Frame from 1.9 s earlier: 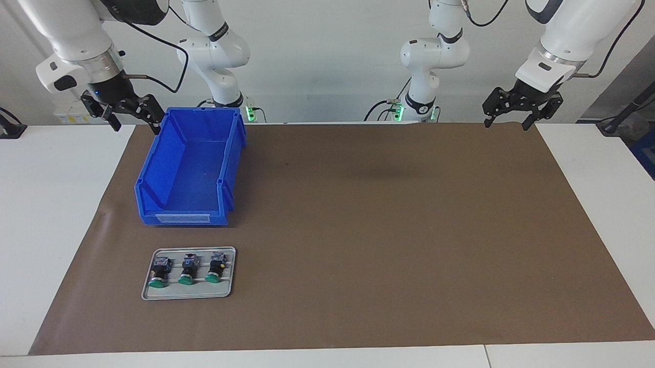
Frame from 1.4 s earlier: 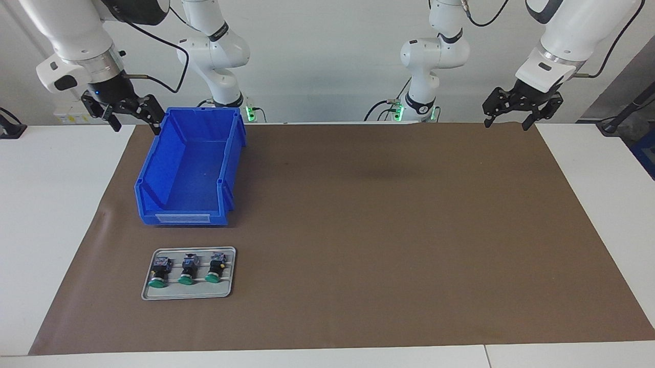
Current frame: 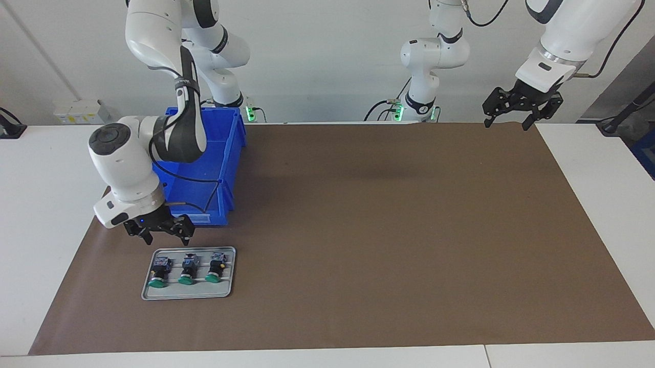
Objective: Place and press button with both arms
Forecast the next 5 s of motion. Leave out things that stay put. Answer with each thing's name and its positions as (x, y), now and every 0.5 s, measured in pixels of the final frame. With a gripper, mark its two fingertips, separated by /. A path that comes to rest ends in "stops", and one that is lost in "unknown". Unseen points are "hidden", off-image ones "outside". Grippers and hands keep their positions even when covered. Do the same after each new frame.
green push button: (188, 269) (188, 269) (188, 269) (188, 269) (188, 269) (188, 269) (194, 265) (203, 259) (217, 252) (303, 220) (327, 216)
robot's right gripper: (154, 246)/(188, 247) (164, 266)/(196, 266) (172, 268)/(203, 268) (173, 270)/(203, 270) (175, 271)/(203, 272) (177, 269)/(203, 270) (184, 269)/(195, 269) (189, 254)/(198, 259) (251, 238)/(254, 247) (311, 217)/(311, 226) (342, 215)/(342, 223)

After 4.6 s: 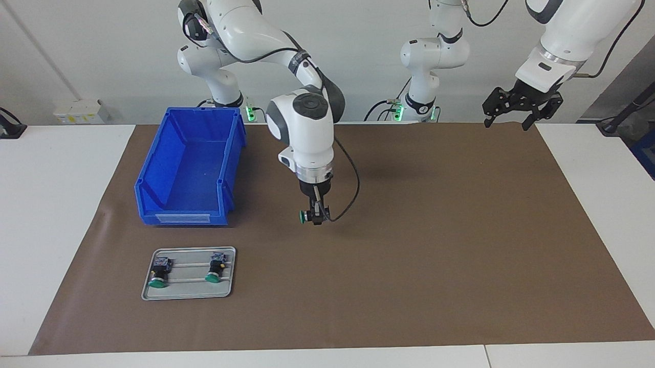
green push button: (312, 217) (329, 216) (350, 213) stops
robot's left gripper: (489, 124)/(525, 126) (489, 124)/(525, 126) (489, 124)/(525, 126) (489, 124)/(525, 126) (489, 124)/(525, 126) (489, 124)/(525, 126) (489, 124)/(525, 126) (489, 124)/(525, 126) (472, 125)/(508, 130) (440, 136)/(475, 150) (415, 142)/(440, 165)
robot's right gripper: (315, 215)/(316, 224) (344, 215)/(344, 223) (352, 212)/(353, 220) (350, 212)/(351, 219) (351, 210)/(352, 221) (349, 202)/(356, 222) (300, 192)/(315, 213) (216, 200)/(240, 218) (139, 179)/(172, 190) (112, 134)/(149, 141) (117, 128)/(155, 132)

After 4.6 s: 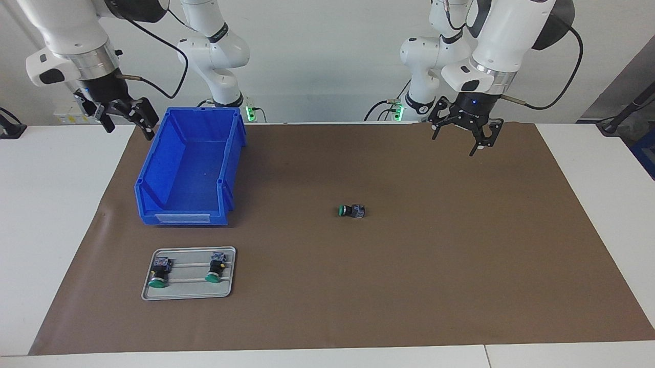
robot's left gripper: (437, 138)/(472, 153) (412, 144)/(436, 167) (388, 169)/(403, 194) (356, 183)/(366, 206) (342, 198)/(351, 220) (331, 198)/(339, 219) (332, 200)/(339, 219) (333, 202)/(339, 218) (335, 203)/(341, 218) (340, 214)/(341, 215) (340, 214)/(341, 216)
robot's right gripper: (112, 130)/(149, 136) (118, 128)/(156, 132) (122, 130)/(159, 134) (122, 130)/(159, 134) (123, 130)/(161, 134) (128, 130)/(165, 133) stops

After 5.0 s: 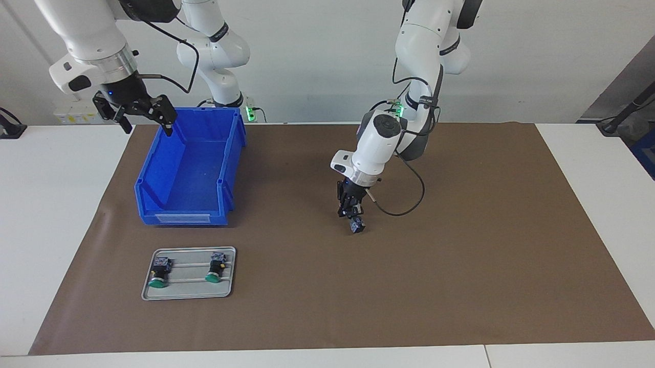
green push button: (354, 221) (365, 211) (368, 206) (373, 203) (375, 198) (375, 195) (373, 199) (372, 205) stops
robot's left gripper: (340, 214)/(341, 216) (348, 207)/(349, 208) (350, 205)/(351, 206) (356, 204)/(357, 205) (357, 199)/(358, 200) (363, 200)/(364, 200) (365, 205)/(365, 205) (370, 212)/(370, 213) stops

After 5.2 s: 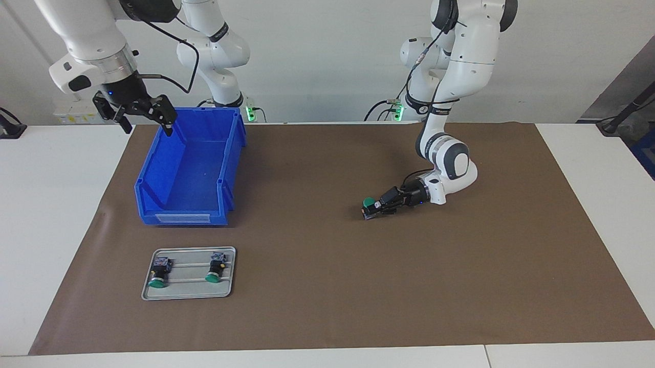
robot's left gripper: (370, 212)/(370, 212) (371, 211)/(371, 212) (373, 211)/(373, 212) (375, 207)/(374, 214) (383, 205)/(383, 214) (395, 206)/(398, 215) (409, 207)/(418, 215) (409, 207)/(420, 211) (384, 208)/(384, 208) (376, 202)/(377, 202) (375, 202)/(375, 202)

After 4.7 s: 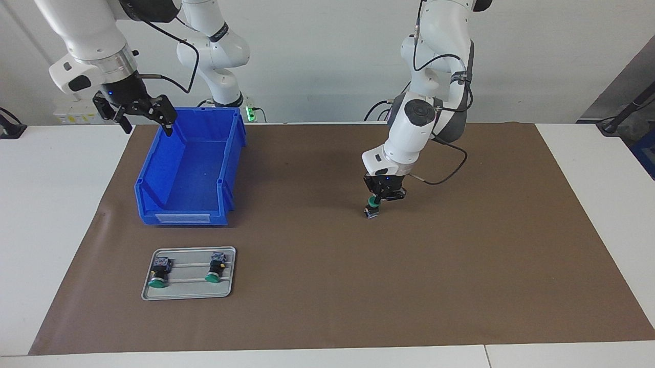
robot's left gripper: (377, 202)/(377, 202) (375, 203)/(375, 203) (375, 202)/(376, 202) (405, 191)/(410, 193) (460, 168)/(492, 174) (504, 133)/(542, 137) (503, 129)/(541, 132) (499, 124)/(535, 128) stops
robot's right gripper: (130, 131)/(168, 133) (130, 131)/(168, 133) (130, 131)/(168, 133) (130, 131)/(168, 133) (130, 131)/(168, 133) (134, 130)/(171, 132) (203, 142)/(239, 141) (292, 167)/(325, 166) (341, 192)/(371, 190) (361, 209)/(390, 206) (362, 209)/(389, 206)

